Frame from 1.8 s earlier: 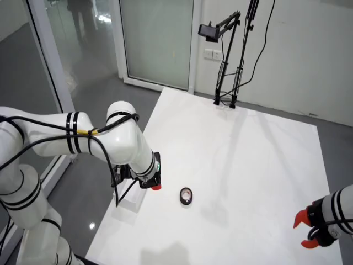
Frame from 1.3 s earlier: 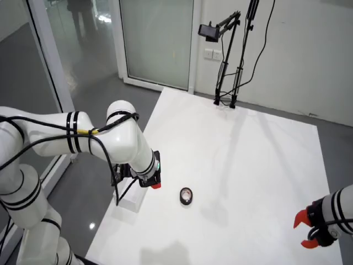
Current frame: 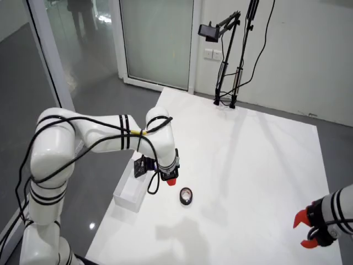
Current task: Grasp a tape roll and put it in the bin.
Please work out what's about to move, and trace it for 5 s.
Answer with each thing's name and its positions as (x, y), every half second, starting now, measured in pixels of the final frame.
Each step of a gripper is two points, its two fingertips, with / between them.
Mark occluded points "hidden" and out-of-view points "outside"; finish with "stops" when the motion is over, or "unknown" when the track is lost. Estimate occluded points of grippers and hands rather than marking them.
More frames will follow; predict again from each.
black tape roll: (186, 196) (186, 196) (186, 196) (186, 196) (186, 196) (186, 196) (186, 196) (186, 196) (186, 196) (187, 184) (170, 172)
gripper: (171, 171)/(172, 184) (175, 176)/(176, 193) (181, 185)/(181, 201) (187, 191)/(187, 206) (187, 193)/(188, 208) (188, 196)/(188, 211) (189, 197)/(189, 207) (189, 201)/(189, 204) (190, 204)/(190, 205) (191, 192)/(191, 193) (177, 175)/(177, 176)

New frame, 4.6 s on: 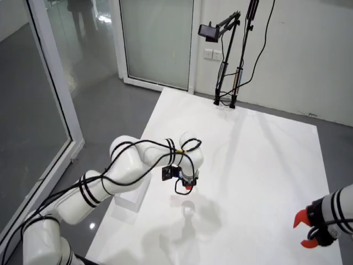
black tape roll: (188, 182) (165, 170) (149, 169) (138, 174) (130, 178) (131, 176) (134, 190) (135, 193) stops
gripper: (190, 188)/(190, 189) (172, 173)/(172, 173) (147, 169)/(147, 169) (137, 179)/(137, 180) (134, 184)/(135, 184) (135, 180)/(135, 181) (135, 175)/(139, 186) (139, 179)/(139, 180) (140, 165)/(140, 165) (148, 160)/(148, 160) (156, 171)/(156, 172)

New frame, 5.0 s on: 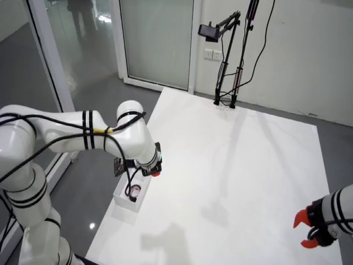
gripper: (156, 171)/(156, 172) (158, 182)/(158, 182) (158, 184)/(158, 184) (158, 184)/(158, 184) (157, 181)/(157, 181) stops

